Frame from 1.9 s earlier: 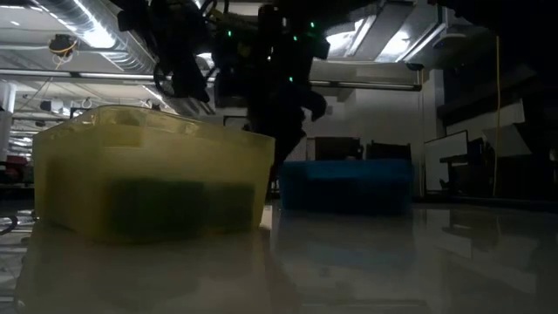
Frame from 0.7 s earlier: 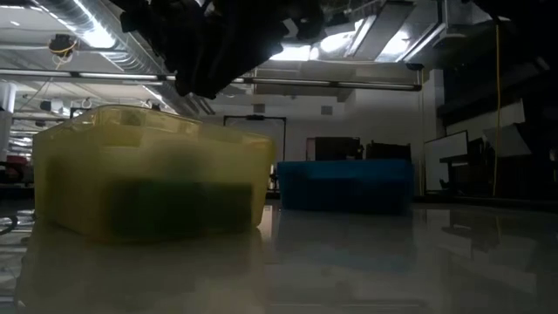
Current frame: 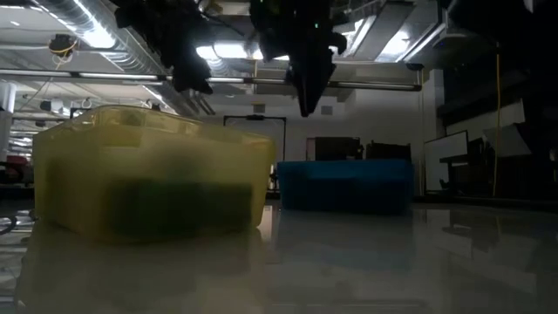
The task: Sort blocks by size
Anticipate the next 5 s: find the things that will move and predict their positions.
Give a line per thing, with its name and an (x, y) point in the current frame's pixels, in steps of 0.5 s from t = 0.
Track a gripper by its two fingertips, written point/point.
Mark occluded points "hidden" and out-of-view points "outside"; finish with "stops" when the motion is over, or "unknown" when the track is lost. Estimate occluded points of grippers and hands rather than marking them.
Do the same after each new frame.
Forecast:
robot's left gripper: (211, 94)/(209, 82) (168, 62)/(166, 47) (171, 88)/(174, 73) (170, 91)/(174, 76) (170, 91)/(173, 77) (170, 90)/(172, 77) (131, 57)/(129, 42) (152, 74)/(143, 56) (154, 69)/(146, 55) (156, 98)/(152, 86) (156, 116)/(156, 103)
robot's right gripper: (309, 112)/(304, 116) (341, 106)/(341, 112) (361, 140)/(357, 145) (362, 170)/(352, 172) (356, 181)/(344, 181) (344, 181)/(335, 179) (341, 180)/(332, 178) (344, 180)/(335, 178) (342, 179)/(334, 176) (336, 178)/(328, 174) (333, 178)/(326, 174)

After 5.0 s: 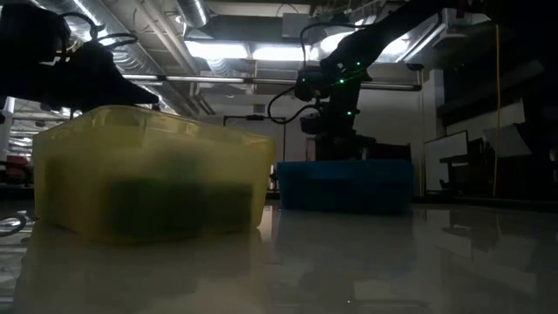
robot's right gripper: (333, 178)/(326, 174) (329, 177)/(322, 173) (372, 181)/(359, 181) (379, 179)/(359, 182) (384, 188)/(348, 192) (392, 205)/(355, 208) (383, 207)/(353, 209) (374, 194)/(357, 195) (346, 157)/(335, 157) (363, 168)/(344, 169) (372, 186)/(347, 188)

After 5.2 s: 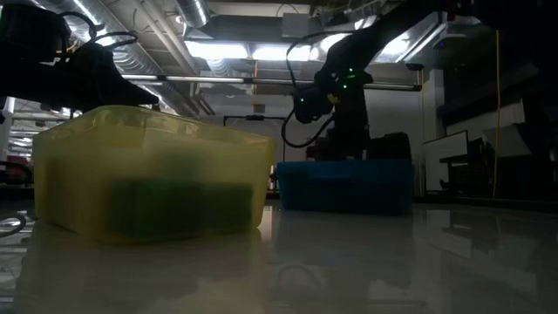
small red block: hidden hidden hidden hidden (301, 135) (248, 80) (209, 27) hidden hidden hidden hidden
robot's right gripper: (372, 193)/(346, 194) (371, 207)/(347, 207) (367, 205)/(354, 205) (359, 186)/(345, 186) (311, 145)/(297, 142) (258, 103)/(241, 94) (206, 34)/(184, 15) (202, 28)/outside (250, 51)/(211, 25) (357, 15)/(316, 0) (407, 11)/(366, 1)

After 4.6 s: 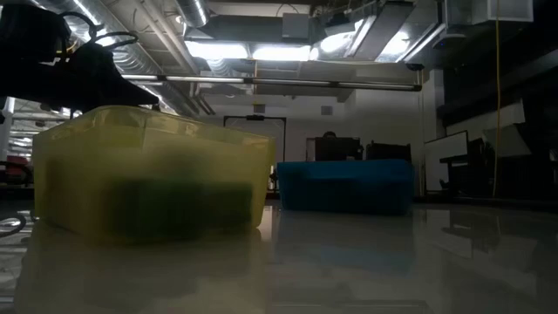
robot's right gripper: (371, 6)/outside (408, 19)/(368, 9) (429, 73)/(397, 52) (435, 127)/(416, 93) (478, 129)/(457, 89) (454, 139)/(438, 102) stops

